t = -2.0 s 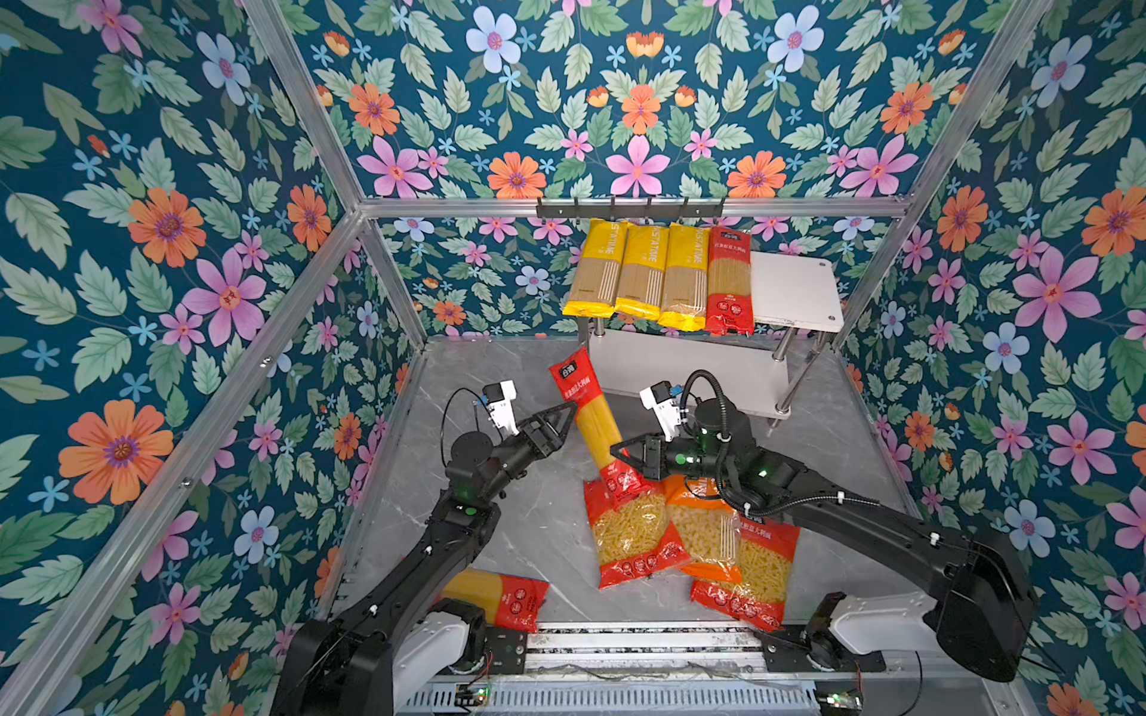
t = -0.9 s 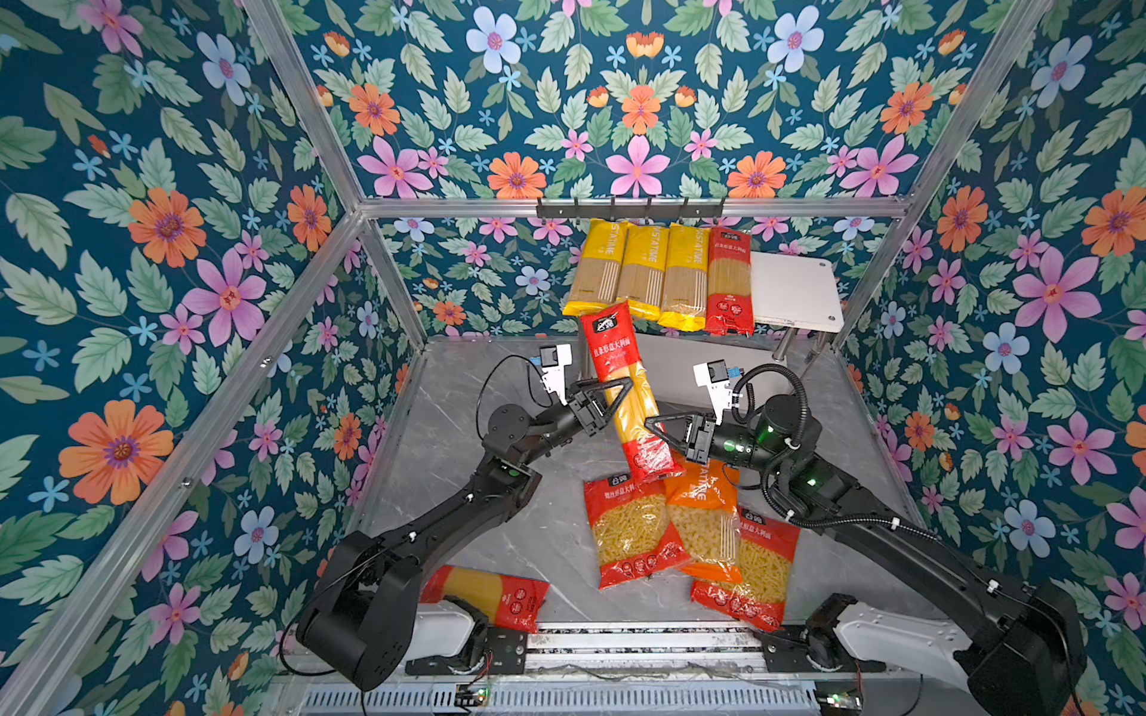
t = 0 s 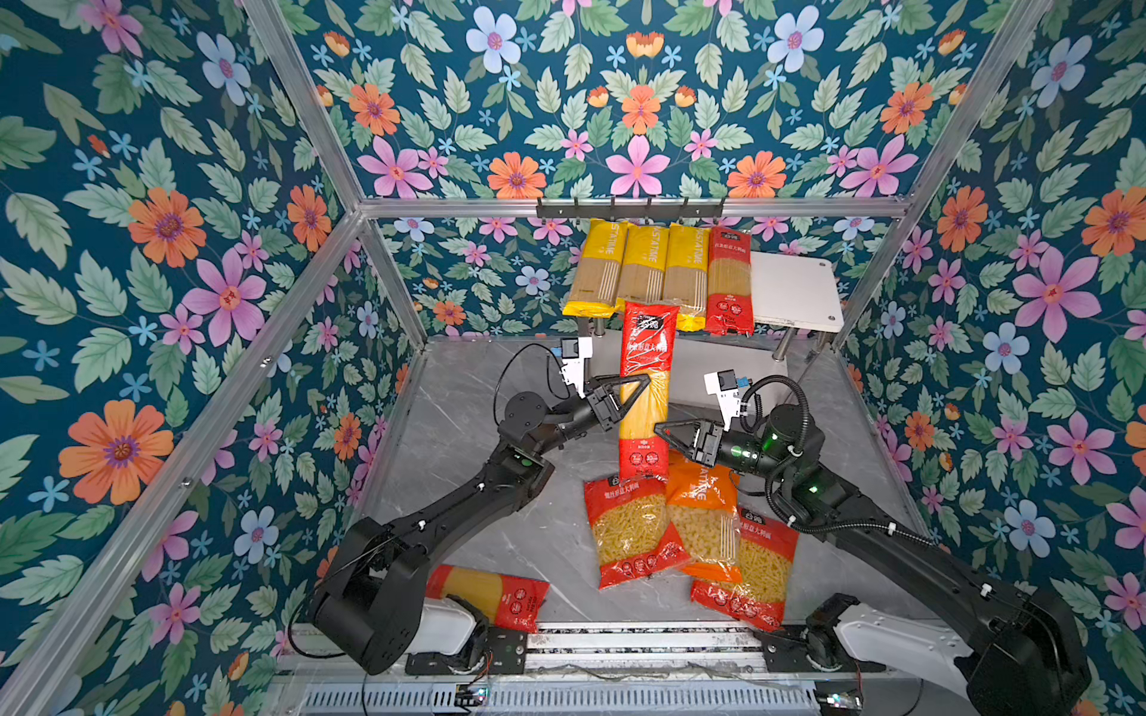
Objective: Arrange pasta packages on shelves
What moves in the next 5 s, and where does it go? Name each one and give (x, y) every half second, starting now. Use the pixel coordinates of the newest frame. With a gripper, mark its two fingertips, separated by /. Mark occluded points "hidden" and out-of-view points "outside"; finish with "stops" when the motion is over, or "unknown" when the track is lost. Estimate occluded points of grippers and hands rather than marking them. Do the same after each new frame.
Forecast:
red spaghetti pack: (646, 392) (652, 379) (652, 365) (721, 326) (790, 287) (785, 287) (772, 283) stops
robot's left gripper: (645, 374)/(647, 375) (648, 356)/(650, 357) (648, 345)/(650, 345) (639, 344)/(647, 347) (625, 374)/(637, 376) (622, 398)/(634, 398) (631, 396)/(642, 395) (632, 396)/(643, 395) (633, 398)/(644, 397) (628, 397)/(641, 398) (586, 411)/(606, 408)
robot's right gripper: (655, 428)/(658, 428) (656, 444)/(661, 444) (660, 428)/(660, 427) (696, 380)/(695, 381) (802, 311)/(802, 315) (785, 319)/(785, 324) (771, 315)/(771, 320) (781, 324)/(782, 340) (786, 320)/(786, 326) (790, 327)/(793, 348) (709, 420)/(725, 430)

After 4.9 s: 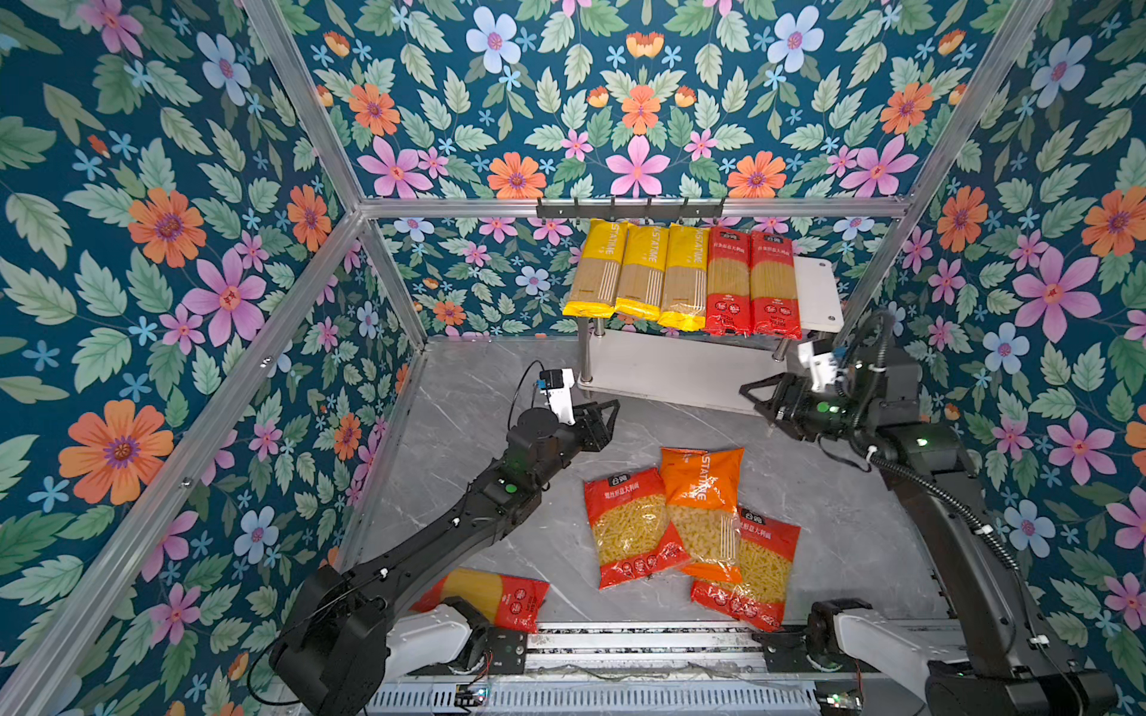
red spaghetti pack: (482, 596) (482, 596) (482, 596) (479, 595) (502, 549) (543, 506) (552, 501) (547, 503) (570, 480) (606, 441) (627, 419)
robot's left gripper: (598, 404)/(617, 403) (526, 439)/(548, 429) (476, 428)/(504, 413) (473, 425)/(500, 409) (482, 421)/(508, 406) (499, 438)/(523, 423) (506, 494)/(526, 477) (516, 486)/(531, 473) (511, 445)/(532, 431) (558, 417)/(577, 408) (598, 392)/(619, 391)
robot's right gripper: (741, 389)/(754, 404) (602, 503)/(619, 500) (527, 574)/(546, 557) (515, 603)/(532, 577) (530, 574)/(535, 567) (584, 528)/(592, 524) (567, 506)/(583, 507) (557, 510)/(562, 511) (574, 491)/(577, 492) (618, 447)/(620, 448) (633, 436)/(635, 436)

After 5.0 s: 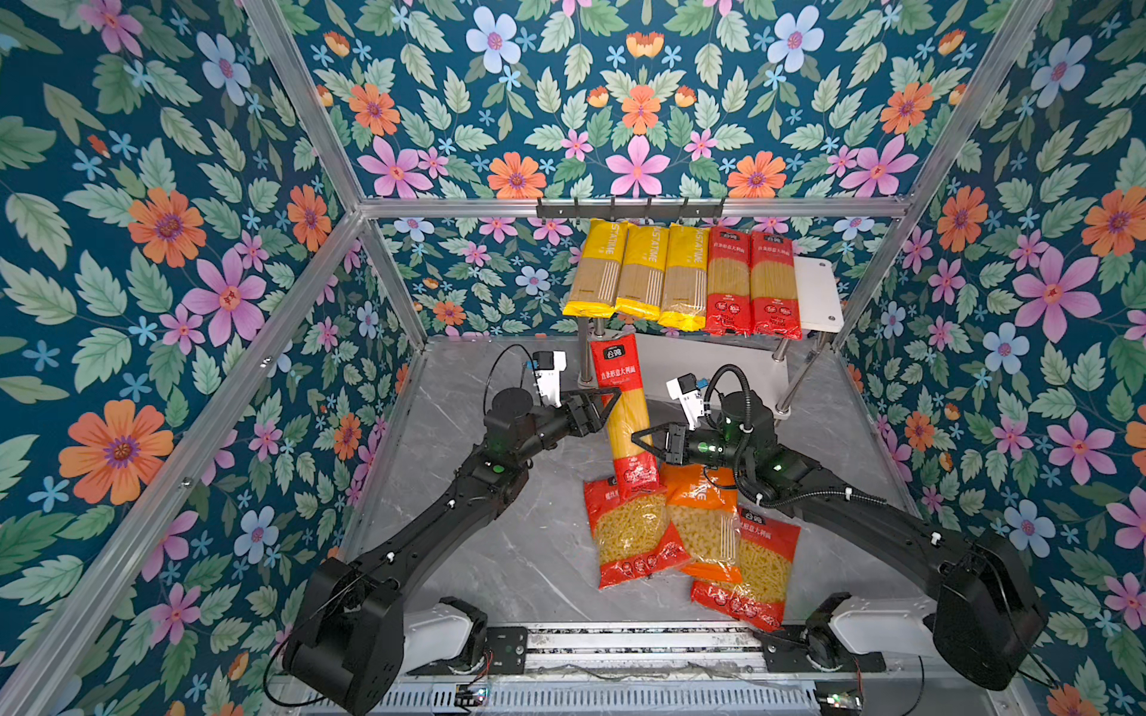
red spaghetti pack: (627, 419) (636, 413) (637, 418) (639, 417) (641, 411) (644, 399) (648, 374) (651, 364) stops
robot's left gripper: (598, 392)/(619, 391) (602, 396)/(625, 401) (621, 396)/(635, 402) (638, 393)/(644, 397) (650, 387)/(654, 390) (650, 374)/(654, 376) (649, 350)/(654, 352) (655, 335)/(660, 337) (646, 336)/(651, 337) (647, 333)/(651, 333) (656, 334)/(659, 334)
robot's right gripper: (633, 436)/(635, 436) (641, 432)/(643, 432) (643, 435)/(645, 435) (642, 441)/(644, 441) (647, 440)/(649, 439) (647, 446)/(654, 441) (664, 444)/(672, 436) (675, 440)/(683, 436) (678, 441)/(685, 439) (666, 438)/(668, 437) (661, 423)/(661, 423)

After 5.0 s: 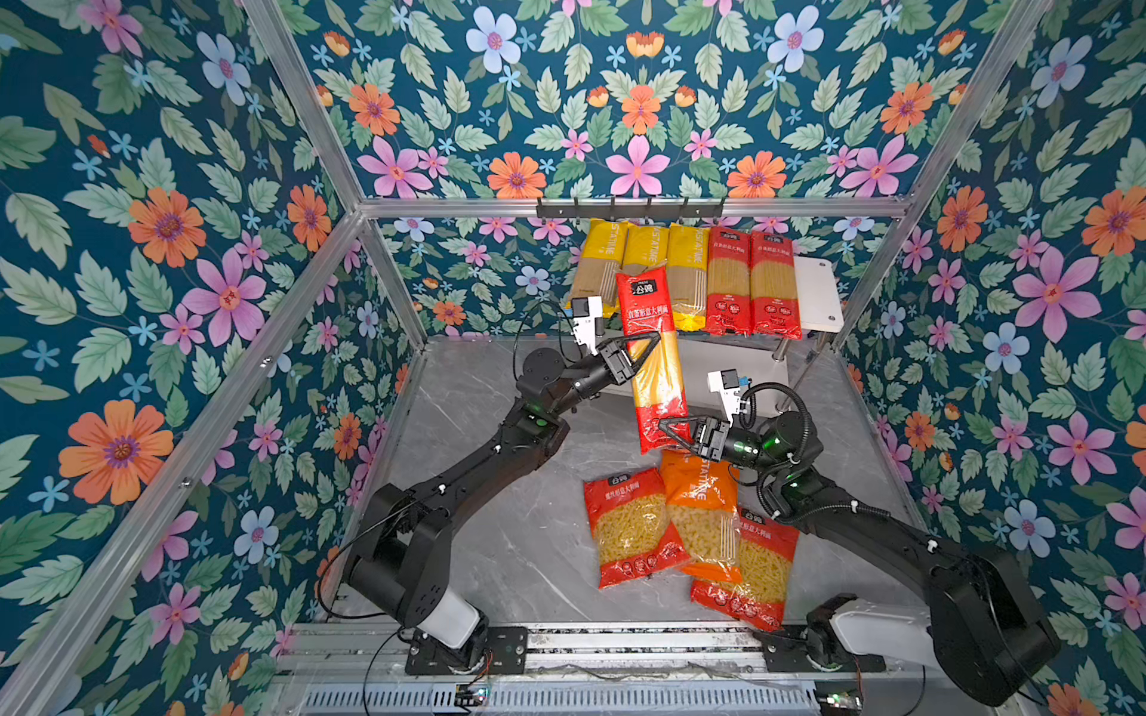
red spaghetti pack: (654, 363) (654, 353) (729, 311) (828, 279) (833, 295) (823, 293) stops
robot's left gripper: (655, 334)/(658, 334) (648, 325)/(657, 324) (630, 342)/(649, 342) (612, 371)/(631, 372) (606, 382)/(625, 382) (607, 381)/(625, 381) (609, 381)/(627, 379) (608, 381)/(626, 379) (606, 386)/(624, 384) (598, 396)/(617, 395) (585, 418)/(606, 416)
robot's right gripper: (660, 422)/(660, 422) (663, 409)/(662, 409) (725, 361)/(724, 363) (819, 312)/(819, 317) (828, 322)/(829, 329) (818, 332)/(819, 338) (815, 314)/(816, 320) (817, 321)/(822, 337) (826, 325)/(831, 335) (807, 349)/(823, 372) (748, 385)/(772, 400)

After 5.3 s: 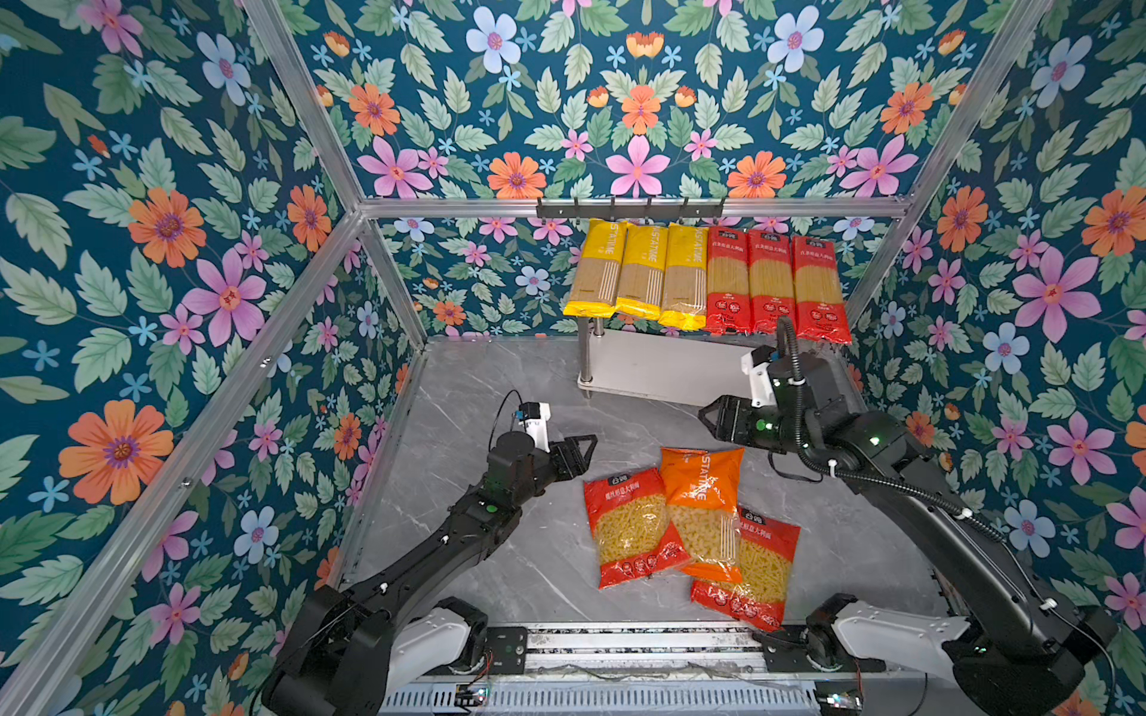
red bag of short pasta: (632, 526) (632, 526) (627, 524) (622, 522) (616, 516) (614, 512) (617, 493) (623, 472) (628, 451) (639, 397) (638, 379)
robot's left gripper: (573, 444)/(596, 439) (561, 482)/(584, 474) (562, 496)/(586, 487) (565, 499)/(588, 491) (562, 507)/(586, 497) (575, 518)/(596, 508) (590, 476)/(607, 469) (589, 501)/(604, 496) (606, 450)/(612, 449) (611, 389)/(617, 388) (587, 380)/(601, 376)
robot's right gripper: (701, 414)/(728, 420) (636, 466)/(663, 464) (643, 498)/(672, 498) (629, 509)/(648, 511) (630, 474)/(639, 478) (621, 494)/(642, 499) (627, 480)/(635, 484) (622, 483)/(635, 490) (633, 447)/(634, 449) (647, 390)/(647, 390) (647, 370)/(648, 370)

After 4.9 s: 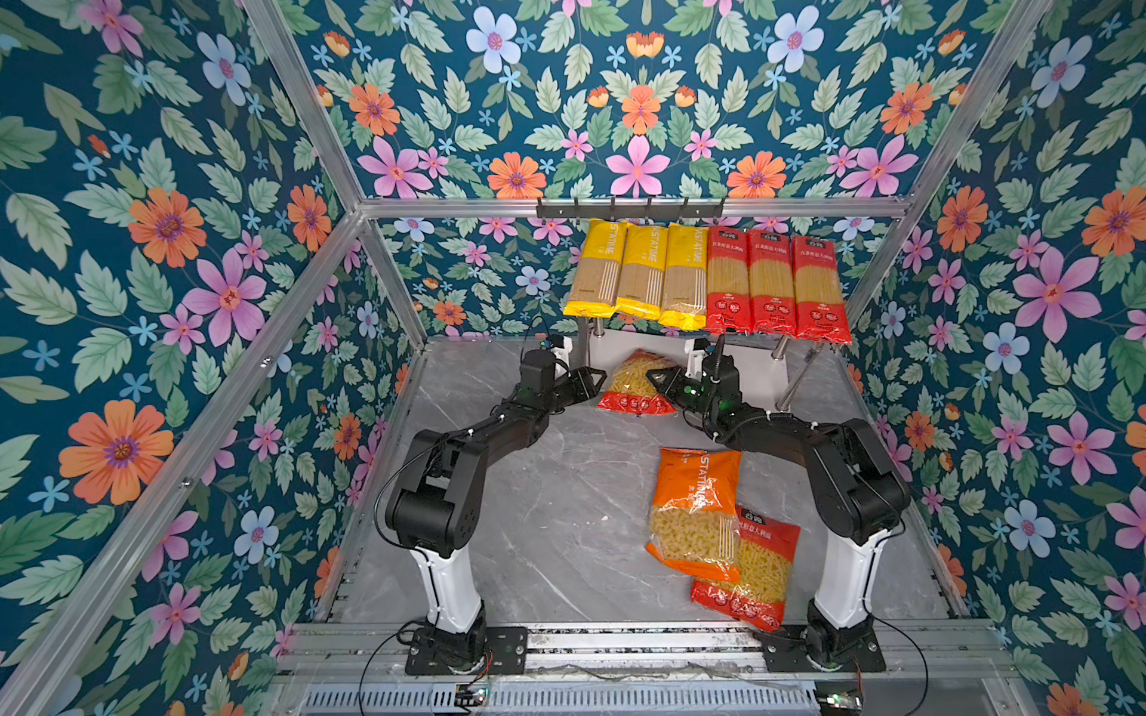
orange bag of short pasta: (695, 514) (695, 514) (695, 514) (695, 514) (695, 514) (695, 514) (678, 504) (662, 496) (661, 492) (656, 487) (639, 469)
red bag of short pasta: (748, 567) (748, 567) (748, 567) (748, 567) (748, 567) (748, 567) (747, 566) (745, 564) (745, 564) (735, 538) (720, 505)
robot's left gripper: (593, 378)/(605, 374) (579, 398)/(595, 392) (587, 390)/(599, 384) (592, 379)/(599, 376) (579, 395)/(596, 389) (642, 445)/(663, 447) (654, 467)/(675, 472) (687, 488)/(709, 497) (698, 537)/(723, 547) (691, 519)/(715, 526) (670, 499)/(694, 504)
robot's right gripper: (649, 372)/(650, 373) (640, 364)/(646, 370) (658, 377)/(665, 386) (639, 368)/(642, 371) (657, 392)/(668, 403) (734, 461)/(753, 476) (696, 511)/(712, 520) (753, 531)/(787, 555) (753, 561)/(782, 586) (741, 530)/(764, 552) (729, 480)/(757, 502)

